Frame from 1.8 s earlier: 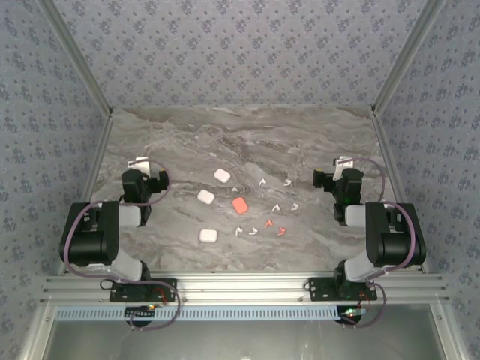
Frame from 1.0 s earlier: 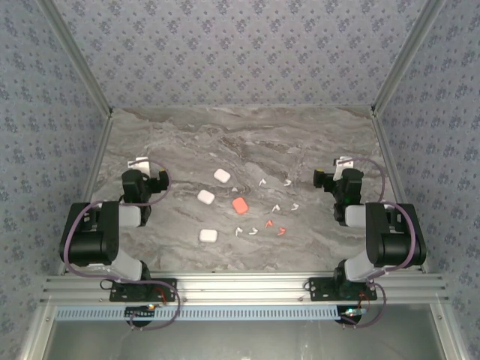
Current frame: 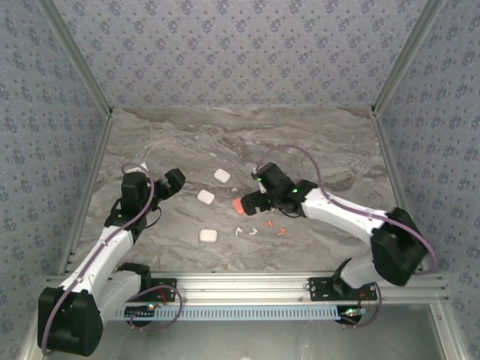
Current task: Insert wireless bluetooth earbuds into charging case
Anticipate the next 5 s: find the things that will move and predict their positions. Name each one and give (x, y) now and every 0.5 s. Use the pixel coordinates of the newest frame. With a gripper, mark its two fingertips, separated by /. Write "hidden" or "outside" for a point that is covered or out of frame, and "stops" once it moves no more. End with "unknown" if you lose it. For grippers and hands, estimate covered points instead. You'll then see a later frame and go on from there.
orange earbud charging case: (240, 205) hidden hidden hidden hidden (247, 164) (245, 166) (242, 166) (239, 165) stops
robot's left gripper: (162, 184)/(180, 172) (167, 187)/(185, 175) (167, 187)/(185, 175) (167, 185)/(185, 173) (187, 158)/(203, 153) (225, 169)/(235, 170) (238, 169)/(243, 170) (241, 168)/(244, 169) (235, 165)/(237, 166) (229, 163)/(232, 165) (232, 163)/(234, 166)
robot's right gripper: (246, 201)/(270, 191) (229, 205)/(248, 195) (234, 211)/(248, 202) (238, 209)/(247, 203) (250, 182)/(258, 175) (249, 170)/(256, 160) (245, 173)/(251, 163) (243, 175)/(250, 163) (251, 173)/(271, 149) (250, 166)/(268, 147) (243, 163)/(260, 145)

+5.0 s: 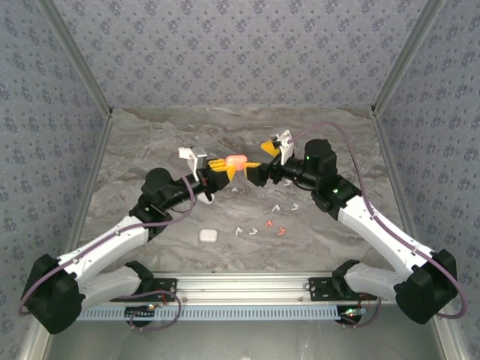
robot's left gripper: (232, 163)/(234, 166) (232, 163)/(234, 166) (235, 167)/(237, 170) (231, 171)/(233, 174) (230, 171)/(232, 174) (230, 172)/(232, 175) (230, 173)/(232, 176) (230, 173)/(232, 176) (229, 174)/(232, 177) (230, 173)/(233, 176) (237, 171)/(240, 174)
robot's right gripper: (243, 163)/(260, 145) (241, 160)/(258, 143) (243, 153)/(261, 136) (267, 160)/(284, 151) (280, 215)/(291, 217) (276, 225)/(286, 226) (276, 226)/(285, 227) (276, 227)/(284, 227) (277, 228)/(284, 228) (276, 218)/(281, 218) (277, 173)/(283, 170)

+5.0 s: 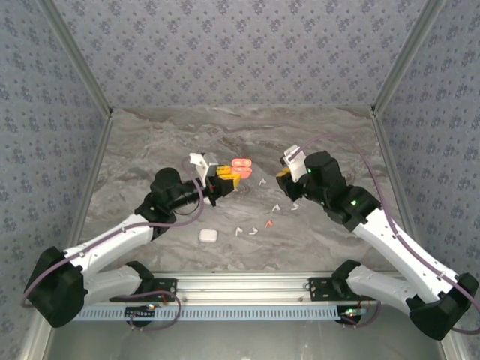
orange earbud charging case: (241, 169) (247, 170) (251, 171) (251, 171) (251, 171) (251, 171) (251, 171) (249, 168) (238, 159) stops
orange earbud: hidden hidden (255, 168) (254, 172) (253, 173) (253, 174) (253, 174) (253, 170) (244, 160) stops
robot's left gripper: (237, 171)/(240, 174) (245, 174)/(247, 177) (248, 173)/(250, 177) (248, 173)/(250, 177) (248, 173)/(250, 177) (248, 173)/(250, 177) (248, 174)/(250, 177) (247, 170)/(249, 174) (230, 162)/(233, 165) stops
robot's right gripper: (277, 173)/(283, 169) (268, 152)/(273, 146) (257, 159)/(261, 152) (256, 165)/(260, 158) (256, 167)/(260, 160) (255, 170)/(258, 163) (253, 172)/(257, 161) (259, 161)/(271, 140) (269, 186)/(283, 177) (267, 216)/(278, 213) (263, 221)/(273, 218)

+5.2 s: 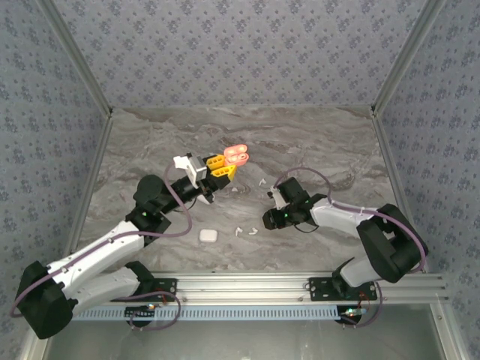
orange earbud charging case: (236, 156) (234, 156) (236, 157) (239, 159) (245, 162) (251, 165) stops
orange earbud: (242, 157) (240, 157) (241, 158) (242, 159) hidden hidden hidden hidden hidden (256, 167) hidden
robot's left gripper: (231, 159)/(234, 164) (230, 160)/(232, 164) (230, 161)/(233, 165) (238, 164)/(240, 167) (246, 167)/(248, 170) stops
robot's right gripper: (264, 221)/(273, 219) (264, 221)/(270, 219) (265, 215)/(269, 213) (275, 166)/(280, 163) (260, 151)/(264, 145) (247, 159)/(250, 152) (243, 161)/(245, 155) (245, 162)/(247, 155) (243, 169)/(248, 157) (253, 161)/(269, 130) (250, 168)/(260, 149)

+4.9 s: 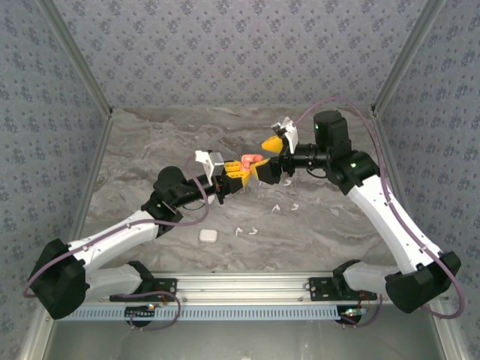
orange earbud charging case: (251, 164) (252, 164) (252, 165) (253, 166) (252, 167) (250, 157) (248, 155) (251, 161) (253, 163) (253, 163) hidden
robot's left gripper: (248, 167)/(250, 171) (247, 167)/(249, 171) (249, 169)/(250, 173) (248, 169)/(250, 173) (247, 167)/(249, 171) (244, 155)/(247, 157) (248, 155)/(251, 155) (252, 162)/(255, 161) (244, 163)/(252, 161) (215, 144)/(226, 141) (166, 162)/(188, 154)
robot's right gripper: (251, 165)/(262, 145) (249, 171)/(255, 156) (253, 174)/(258, 158) (253, 176)/(259, 160) (256, 176)/(265, 158) (280, 162)/(306, 154) (283, 167)/(310, 162) (283, 170)/(309, 165) (282, 171)/(309, 167) (270, 177)/(295, 171) (231, 180)/(252, 165)

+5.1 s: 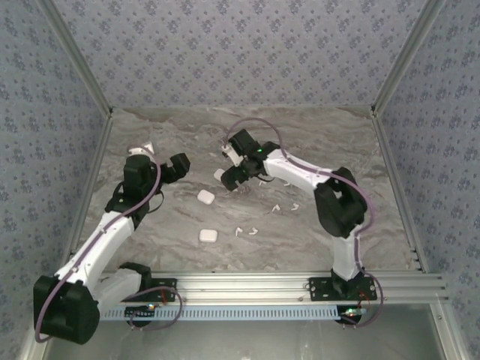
white earbud charging case: (222, 175) hidden hidden (227, 168) (237, 167) (239, 170) (239, 171) (239, 171) (240, 170) stops
robot's left gripper: (162, 164)/(184, 156) (157, 175)/(180, 166) (156, 176)/(179, 167) (158, 175)/(180, 167) (188, 158)/(203, 160) (224, 161)/(231, 167) (236, 166)/(241, 171) (241, 168)/(242, 170) (241, 167)/(242, 169) (242, 170)/(244, 174) (242, 168)/(244, 173)
robot's right gripper: (227, 180)/(246, 165) (217, 180)/(232, 167) (216, 182)/(226, 172) (224, 177)/(231, 169) (243, 168)/(249, 155) (243, 172)/(248, 158) (241, 173)/(247, 159) (240, 175)/(245, 160) (244, 179)/(256, 151) (254, 171)/(268, 146) (248, 170)/(263, 147)

